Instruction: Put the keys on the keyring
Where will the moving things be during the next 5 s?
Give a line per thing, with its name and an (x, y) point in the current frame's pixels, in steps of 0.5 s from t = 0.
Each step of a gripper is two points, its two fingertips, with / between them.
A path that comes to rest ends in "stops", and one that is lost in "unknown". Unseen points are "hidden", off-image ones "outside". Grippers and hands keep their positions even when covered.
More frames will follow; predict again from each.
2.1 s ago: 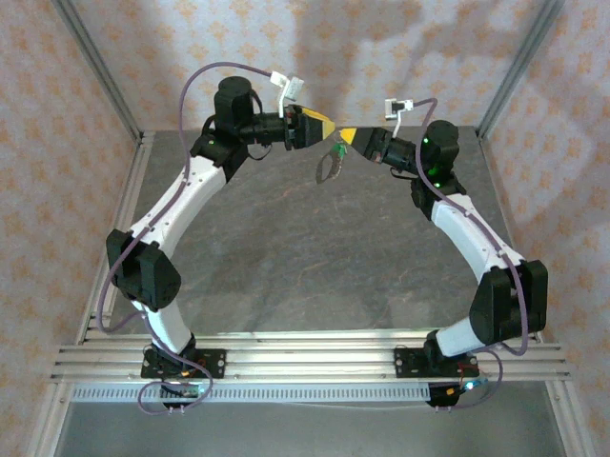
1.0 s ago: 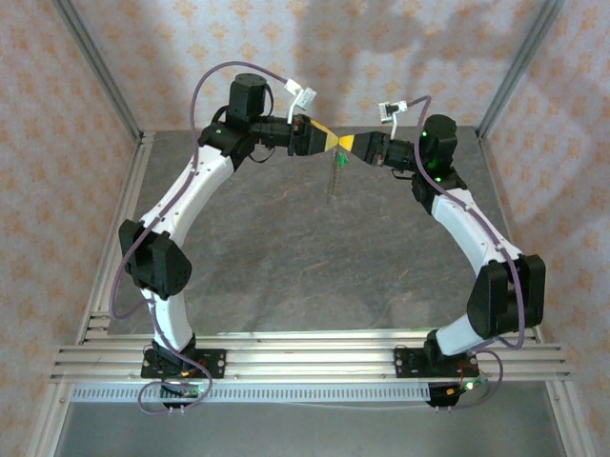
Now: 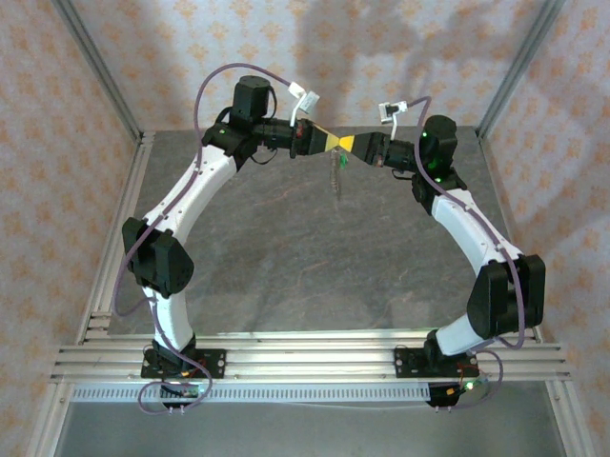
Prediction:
metal key holder plate with rings: (335, 174) (335, 179) (339, 178) (338, 165) (341, 166) (323, 161) (334, 161) (345, 162) (351, 162) (350, 165) (346, 169)
key with green tag: (342, 159) (345, 161) (352, 159) (348, 149) (348, 145) (343, 149) (346, 148) (349, 147) (351, 146) (352, 149) (352, 153)
small metal keyring: (338, 145) (341, 147) (346, 148) (345, 134) stops
robot's left gripper: (337, 141)/(337, 141) (339, 143)/(339, 143) (342, 143)/(342, 143) (340, 130)/(340, 130) stops
robot's right gripper: (341, 142)/(341, 142) (342, 143)/(342, 143) (355, 128)/(357, 130) (365, 140)/(368, 142) (347, 151)/(351, 151) (344, 153)/(344, 153) (354, 153)/(358, 152) (366, 143)/(371, 143) (358, 131)/(361, 133) (346, 129)/(347, 130) (347, 135)/(347, 135)

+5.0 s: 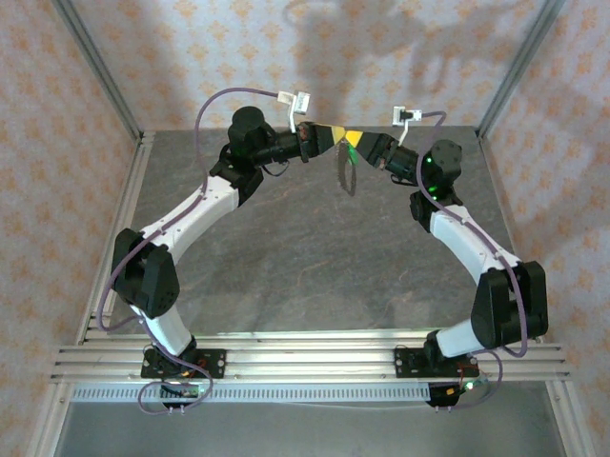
metal key holder plate with rings: (346, 169) (349, 180) (335, 183) (337, 181) (337, 181) (339, 180) (338, 183) (338, 183) (346, 183) (358, 183) (349, 182)
key with green tag: (352, 153) (355, 169) (353, 171) (350, 173) (349, 170) (349, 168) (349, 168) (349, 167) (352, 166) (355, 166) (356, 167)
small metal keyring: (345, 136) (350, 151) (347, 156) (344, 157) (343, 155) (343, 152) (343, 152) (344, 151) (348, 152) stops
robot's left gripper: (343, 130)/(343, 130) (324, 123)/(333, 126) (321, 136)/(331, 138) (327, 156)/(331, 156) (337, 148)/(339, 149) (339, 150)/(341, 150) (338, 152)/(342, 153) (341, 152)/(344, 152) (343, 151)/(343, 151) (348, 154)/(348, 154) (348, 154)/(348, 154)
robot's right gripper: (347, 135)/(347, 135) (352, 149)/(352, 149) (350, 156)/(350, 156) (346, 156)/(346, 156) (345, 153)/(345, 153) (346, 151)/(346, 151) (346, 151)/(346, 151) (346, 149)/(346, 149) (346, 149)/(346, 149) (364, 143)/(367, 146) (364, 159)/(366, 162)

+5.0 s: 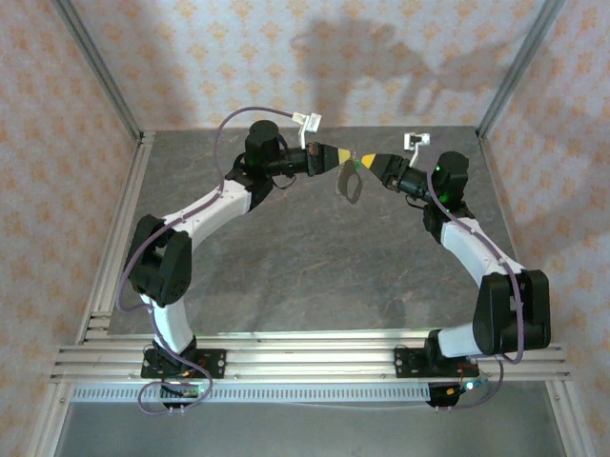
key with green tag: (356, 167) (351, 170) (345, 172) (341, 171) (338, 171) (364, 166) (361, 164) stops
robot's right gripper: (364, 159)/(366, 162) (353, 165)/(355, 167) (352, 167)/(352, 167) (345, 170)/(345, 170) (342, 171)/(342, 171) (378, 155)/(381, 156) (368, 146)/(370, 149) (361, 149)/(362, 151) (369, 145)/(370, 147) (359, 143)/(360, 144) (359, 150)/(359, 152)

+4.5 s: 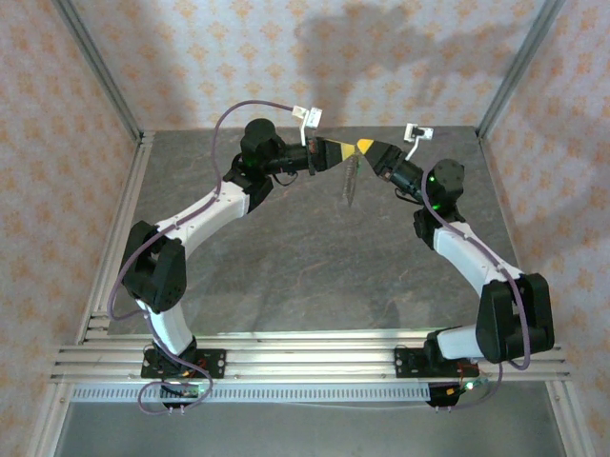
metal key holder plate with rings: (350, 181) (350, 180) (349, 179) (347, 178) (341, 185) (338, 192) (336, 191) (337, 192) (337, 195) (337, 193) (340, 186)
key with green tag: (357, 163) (358, 163) (357, 164) (350, 164) (344, 169) (343, 176) (342, 177) (342, 177) (342, 178) (345, 174) (350, 169)
small metal keyring: (356, 149) (356, 149) (355, 149) (350, 149) (341, 155) (339, 162) (340, 164) (340, 164) (340, 165) (342, 164) (346, 159)
robot's left gripper: (352, 148)/(352, 148) (353, 148)/(353, 148) (352, 148)/(352, 148) (338, 138)/(341, 140) (319, 139)/(326, 144) (325, 150)/(331, 155) (337, 156)/(342, 160) (339, 159)/(341, 162) (338, 164)/(338, 164) (340, 166)/(340, 166) (342, 156)/(342, 156)
robot's right gripper: (359, 143)/(360, 144) (359, 150)/(359, 152) (357, 151)/(357, 151) (354, 149)/(354, 149) (345, 155)/(345, 155) (342, 163)/(342, 163) (342, 164)/(342, 164) (342, 164)/(342, 164) (341, 164)/(341, 164) (353, 155)/(357, 156) (362, 158)/(367, 158)

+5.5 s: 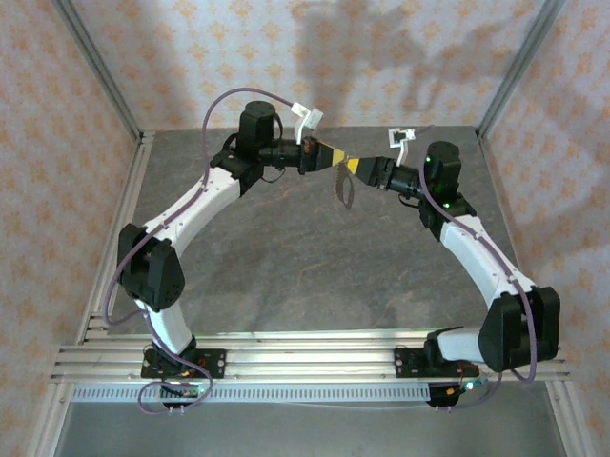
robot's right gripper: (350, 163)/(355, 163) (348, 166)/(350, 166) (348, 170)/(348, 170) (336, 185)/(336, 185) (363, 165)/(368, 164) (355, 150)/(361, 150) (352, 148)/(355, 148) (351, 152)/(355, 152) (350, 154)/(353, 154) (345, 156)/(347, 155) (360, 146)/(364, 147)

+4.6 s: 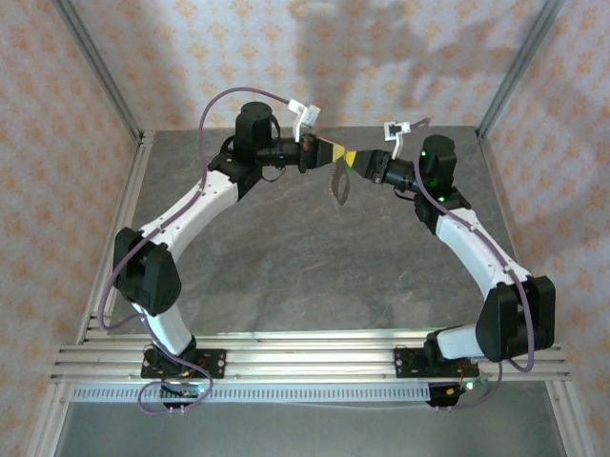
metal key holder plate with rings: (339, 181) (341, 181) (343, 181) (345, 181) (342, 182) (339, 184) (339, 186) (340, 189) stops
key with green tag: (348, 169) (348, 168) (347, 167) (347, 166) (346, 168) (346, 171) (347, 175) (348, 177) stops
small metal keyring: (345, 152) (346, 152) (347, 151) (348, 150) (348, 150) (348, 152) (348, 156) (347, 160) stops
robot's left gripper: (343, 149)/(343, 149) (346, 150)/(346, 150) (346, 149)/(346, 149) (346, 149)/(346, 149) (346, 148)/(346, 148) (346, 148)/(346, 148) (323, 132)/(329, 137) (325, 150)/(331, 157) (330, 157)/(334, 164) (338, 161)/(342, 168) (343, 159)/(345, 164)
robot's right gripper: (345, 156)/(347, 156) (360, 142)/(364, 144) (354, 143)/(355, 144) (351, 144)/(351, 144) (349, 147)/(349, 147) (351, 149)/(351, 149) (353, 162)/(353, 162) (351, 158)/(351, 158) (348, 163)/(348, 163) stops

